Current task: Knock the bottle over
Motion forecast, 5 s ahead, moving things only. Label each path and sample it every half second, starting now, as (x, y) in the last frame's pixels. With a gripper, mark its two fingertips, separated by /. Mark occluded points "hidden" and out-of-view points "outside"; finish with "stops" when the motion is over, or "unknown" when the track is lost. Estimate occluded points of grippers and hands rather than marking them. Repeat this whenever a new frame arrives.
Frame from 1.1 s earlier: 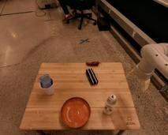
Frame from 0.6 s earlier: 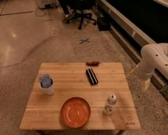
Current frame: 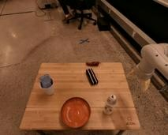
small white bottle: (110, 105) (110, 105) (110, 105) (110, 105) (110, 105) (110, 105) (108, 105) (104, 106) (101, 107) stops
robot gripper: (128, 75)/(144, 91) (128, 75)/(144, 91) (128, 76)/(144, 92) (127, 81)/(144, 97) (123, 89)/(142, 105) (119, 97)/(139, 113) (115, 100)/(135, 115) (110, 99)/(130, 115) (106, 99)/(124, 114) (107, 100)/(127, 116) (107, 103)/(129, 120)

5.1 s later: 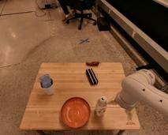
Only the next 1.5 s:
small white bottle: (101, 107) (99, 106) (95, 107) (85, 110)
robot gripper: (107, 103)/(130, 120) (103, 102)/(125, 118) (98, 101)/(120, 115) (94, 100)/(117, 113)

